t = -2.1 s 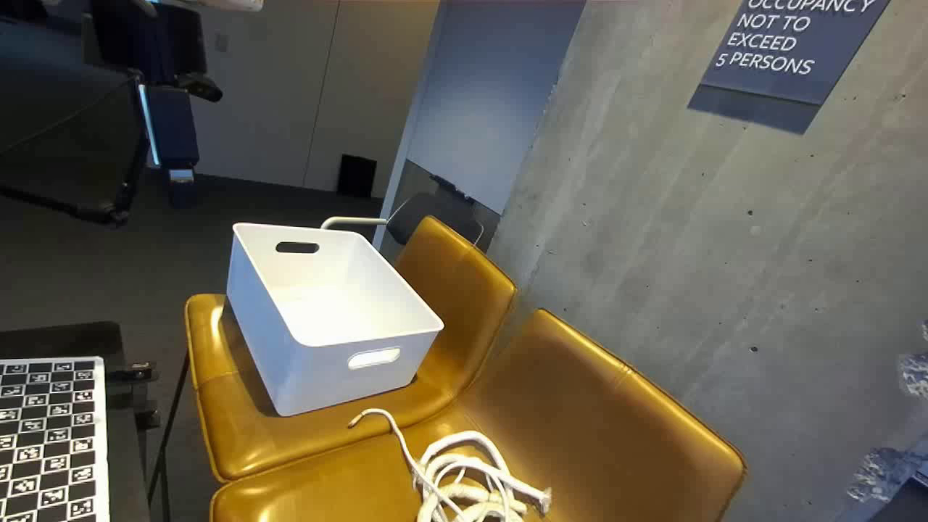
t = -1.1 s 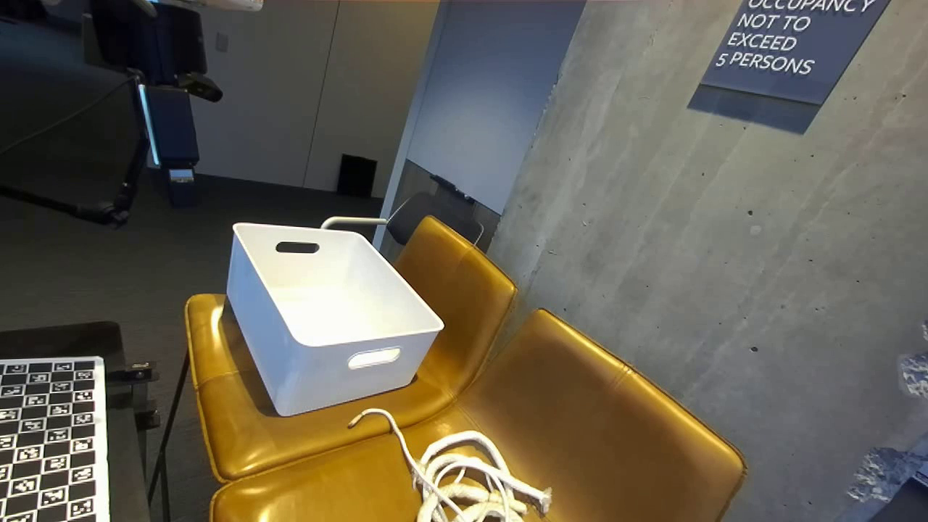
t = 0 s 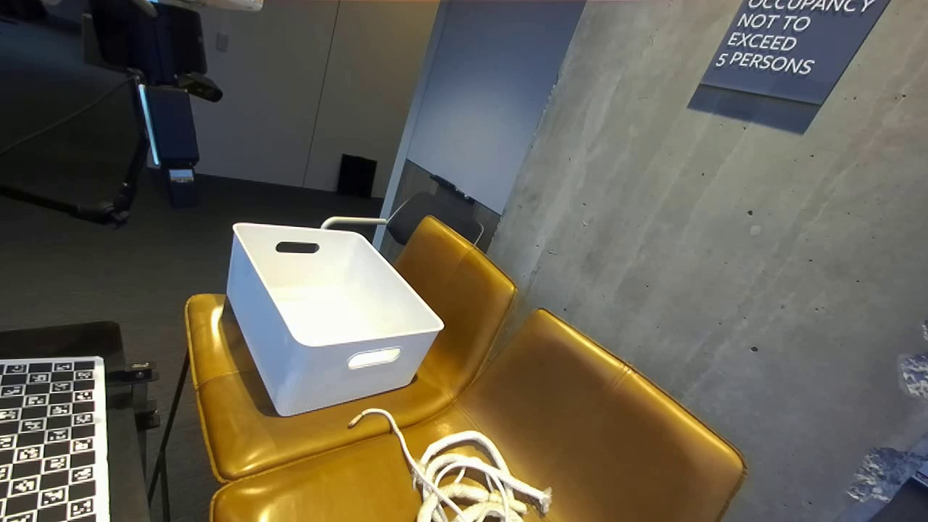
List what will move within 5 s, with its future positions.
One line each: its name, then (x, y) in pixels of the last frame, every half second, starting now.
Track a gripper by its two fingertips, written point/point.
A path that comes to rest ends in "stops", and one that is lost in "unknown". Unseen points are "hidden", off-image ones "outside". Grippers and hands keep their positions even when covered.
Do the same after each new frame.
gripper: (187, 205)/(177, 184) (187, 205)/(177, 184) (187, 205)/(177, 184) (195, 207)/(185, 186) (321, 247)/(299, 217) (430, 339)/(404, 294) (463, 386)/(444, 336) (452, 464)/(443, 407) (454, 517)/(447, 457) outside/(460, 480) outside/(467, 494)

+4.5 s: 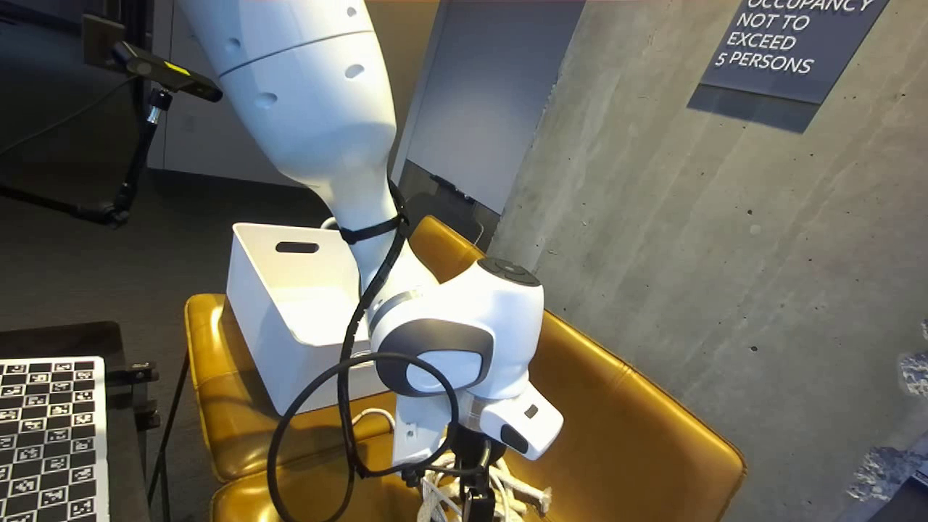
thin white rope: (451, 476) (451, 476) (451, 476) (453, 476) (467, 467) (478, 456) (462, 471) stops
gripper: outside/(460, 478) outside/(467, 494) outside/(465, 517) outside (484, 461)/(483, 459) (514, 401)/(513, 400) (494, 429)/(488, 420) (479, 456)/(474, 447) (476, 503)/(456, 467) outside/(438, 489) outside/(442, 508)

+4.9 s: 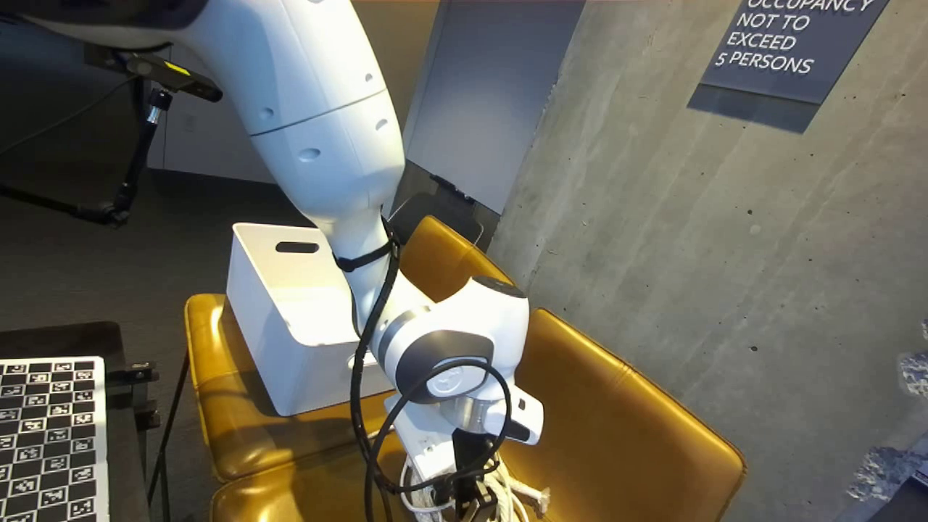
thin white rope: (458, 476) (459, 477) (461, 479) (468, 463) (483, 395) (478, 319) (474, 292) (479, 278) (508, 275) (524, 302) (483, 378)
gripper: outside/(442, 504) outside/(449, 511) (461, 497)/(460, 496) (497, 418)/(496, 417) (529, 276)/(528, 275) (510, 149)/(509, 149) (492, 103)/(490, 103) (505, 101)/(504, 101) (586, 88)/(584, 88) (614, 102)/(611, 102) (589, 141)/(582, 140)

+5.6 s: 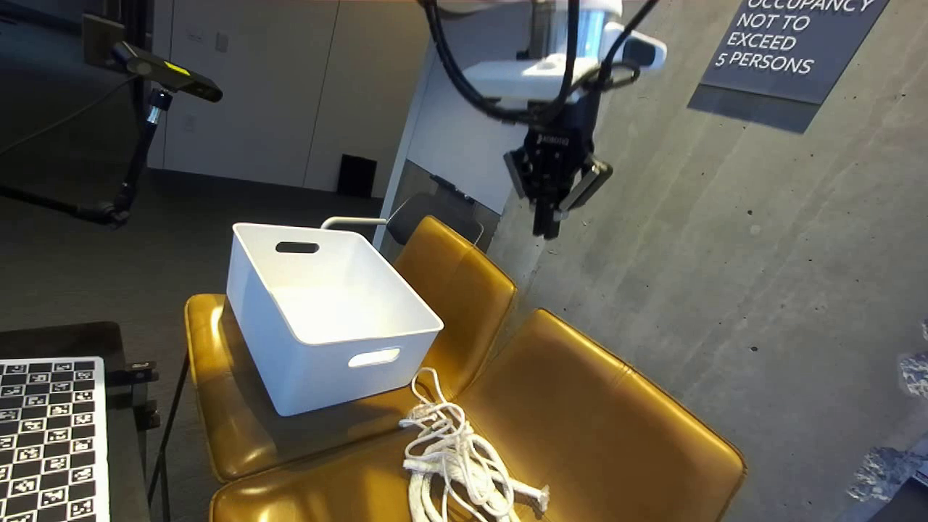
gripper: (552, 240)/(543, 237) (517, 395)/(482, 369) (496, 459)/(452, 419) (488, 478)/(445, 438) (476, 486)/(436, 448) (470, 478)/(451, 461) (463, 475)/(453, 466) (468, 483)/(431, 456) (467, 490)/(419, 458) (472, 498)/(418, 469) (500, 482)/(443, 461)

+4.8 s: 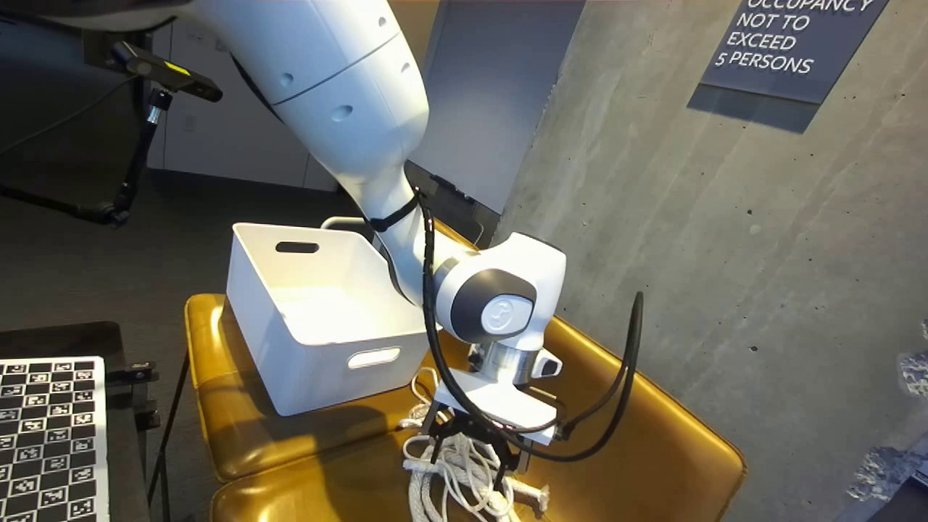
thin white rope: (450, 439) (450, 439) (450, 440) (450, 442) (452, 439) (453, 438) (462, 419) (471, 400) (470, 365) (467, 321) (439, 268)
gripper: (495, 486)/(438, 463) (493, 490)/(437, 470) (466, 497)/(431, 485) (452, 480)/(449, 479) (472, 461)/(458, 458) (473, 465)/(463, 463) (482, 444)/(480, 444) (529, 307)/(526, 307) (534, 215)/(532, 215) (512, 132)/(510, 132) (450, 32)/(448, 32)

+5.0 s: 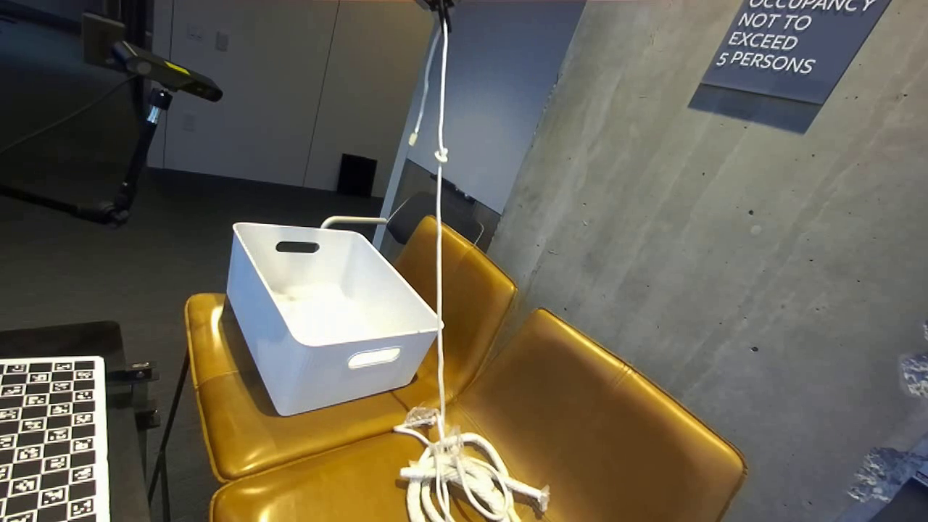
thin white rope: (439, 268) (403, 265) (403, 309) (405, 338) (408, 368) (411, 382) stops
gripper: (450, 32)/(448, 32) outside (415, 73)/(413, 73) (428, 156)/(426, 156) (402, 202)/(398, 202) (438, 232)/(407, 224) (461, 289)/(405, 272) (495, 341)/(440, 337) (488, 380)/(437, 382) (468, 384)/(421, 388) (446, 384)/(417, 387)

